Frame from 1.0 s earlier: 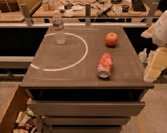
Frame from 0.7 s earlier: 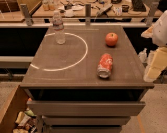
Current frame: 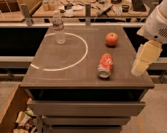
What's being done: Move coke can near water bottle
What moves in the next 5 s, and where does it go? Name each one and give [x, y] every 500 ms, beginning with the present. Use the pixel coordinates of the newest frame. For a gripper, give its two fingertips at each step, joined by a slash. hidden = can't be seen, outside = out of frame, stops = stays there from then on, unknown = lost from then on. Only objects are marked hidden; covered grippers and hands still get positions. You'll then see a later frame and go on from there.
robot gripper: [135, 74]/[137, 33] [123, 71]/[136, 36] [118, 69]/[138, 36] [112, 65]/[140, 41] [106, 60]/[143, 46] [100, 58]/[143, 52] [96, 59]/[138, 57] [92, 61]/[133, 62] [90, 64]/[127, 66] [97, 68]/[119, 68] [99, 69]/[116, 69]

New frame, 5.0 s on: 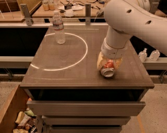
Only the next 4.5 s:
red coke can: [108, 65] [101, 60] [88, 49] [79, 46] [70, 43] [65, 41] [66, 41] [67, 42] stops
robot gripper: [99, 69]/[116, 69] [93, 64]/[110, 63] [81, 53]/[98, 52] [72, 49]/[88, 48] [63, 45]/[78, 45] [57, 43]/[72, 43] [58, 44]/[73, 44] [58, 44]/[75, 46] [52, 42]/[82, 43] [62, 29]/[93, 38]

